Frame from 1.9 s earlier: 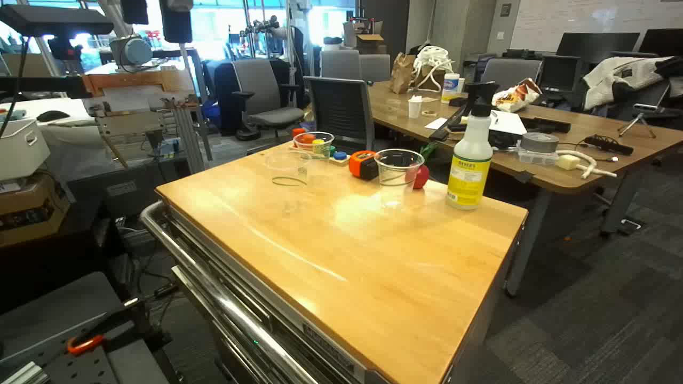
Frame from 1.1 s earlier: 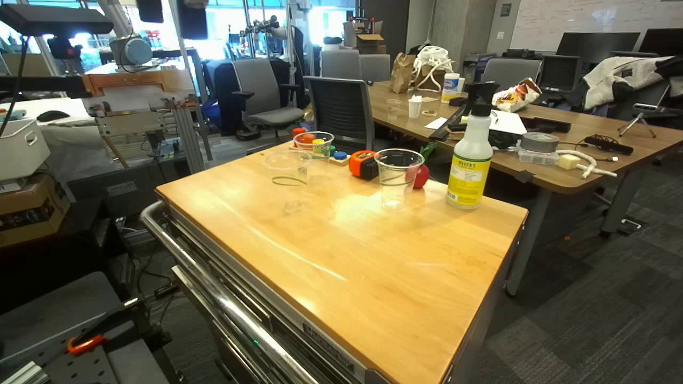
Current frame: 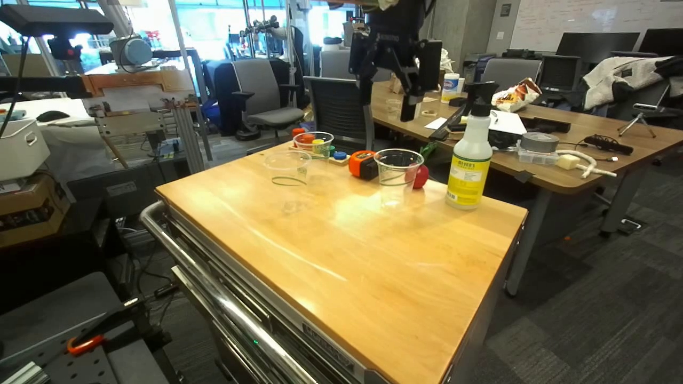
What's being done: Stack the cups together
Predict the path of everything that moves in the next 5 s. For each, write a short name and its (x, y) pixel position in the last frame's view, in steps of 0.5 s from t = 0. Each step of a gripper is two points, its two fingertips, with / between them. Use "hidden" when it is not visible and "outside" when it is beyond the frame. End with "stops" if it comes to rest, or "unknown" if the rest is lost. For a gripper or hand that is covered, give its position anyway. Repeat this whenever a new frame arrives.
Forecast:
clear plastic cup with green band: (396, 177) (396, 177) (396, 177) (396, 177) (402, 174) (406, 162) (380, 97) (319, 73) (271, 90) (262, 118) (269, 136)
gripper: (408, 122)/(367, 108) (424, 153)/(389, 136) (424, 179)/(392, 160) (423, 190)/(405, 176) (422, 179)/(419, 176) (420, 165)/(418, 164) (398, 83)/(397, 82) (328, 54)/(327, 53) (284, 84)/(282, 83) (275, 117)/(273, 115) (284, 137)/(283, 135)

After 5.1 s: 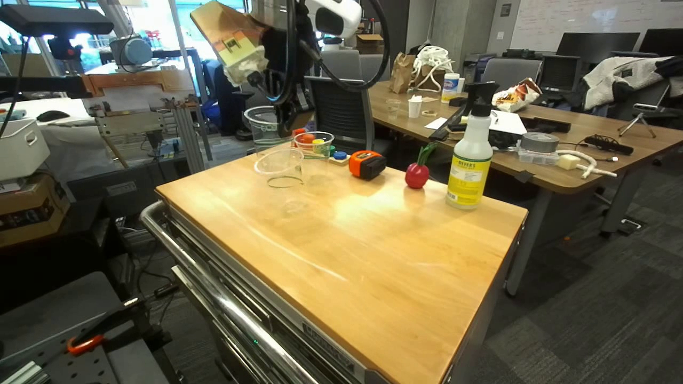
clear plastic cup with green band: (270, 139) (284, 145) (291, 178) (291, 178) (291, 178) (292, 179) (293, 179) (298, 168) (306, 115) (315, 105) (321, 116)
clear plastic cup with green band: (285, 181) (291, 182) (292, 182) (292, 182) (292, 182) (292, 182) (295, 183) (299, 172) (307, 119) (316, 109) (322, 121)
gripper: (285, 139)/(284, 137) (299, 143)/(298, 141) (311, 149)/(293, 136) (325, 154)/(290, 138) (325, 176)/(291, 159) (325, 186)/(302, 173) (309, 186)/(304, 183) (309, 176)/(308, 175) (318, 117)/(317, 117) (326, 94)/(324, 93) (333, 117)/(332, 116)

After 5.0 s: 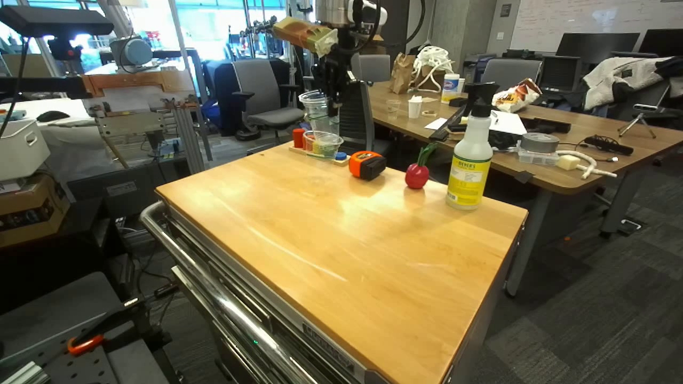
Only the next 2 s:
clear plastic cup with green band: (321, 116) (321, 125) (318, 124) (320, 137) (322, 150)
clear plastic cup with green band: (322, 121) (322, 129) (319, 128) (320, 140) (322, 153)
gripper: (333, 117)/(332, 116) (331, 126)/(330, 125) (330, 125)/(329, 124) (332, 138)/(330, 138) (340, 130)/(322, 122)

